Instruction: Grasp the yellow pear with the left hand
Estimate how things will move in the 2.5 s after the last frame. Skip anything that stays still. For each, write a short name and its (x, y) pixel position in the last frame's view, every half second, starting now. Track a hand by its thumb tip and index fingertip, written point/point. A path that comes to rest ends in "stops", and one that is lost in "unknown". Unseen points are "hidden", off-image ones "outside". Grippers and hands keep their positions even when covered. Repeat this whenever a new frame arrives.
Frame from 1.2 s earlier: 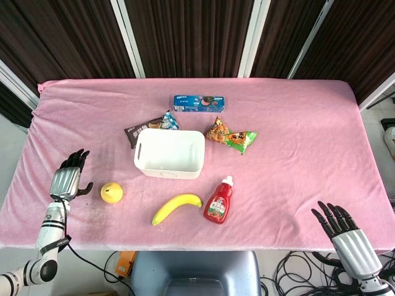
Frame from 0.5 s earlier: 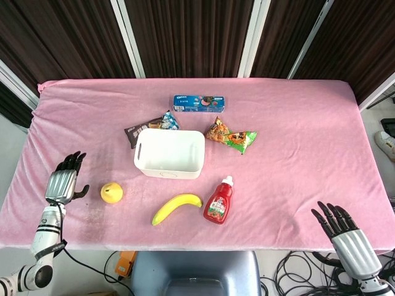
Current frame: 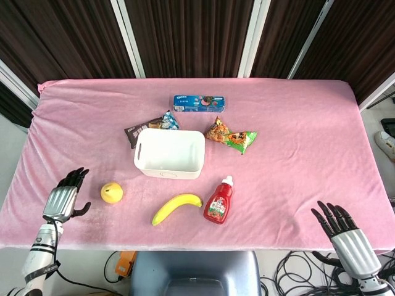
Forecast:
yellow pear: (112, 193) (112, 193) (113, 196) (112, 196) (119, 173) (140, 150)
left robot hand: (90, 203)/(89, 170) (111, 203)/(108, 170) (122, 202)/(120, 179) (122, 201)/(122, 188) (129, 178)/(128, 167) (151, 155)/(149, 134)

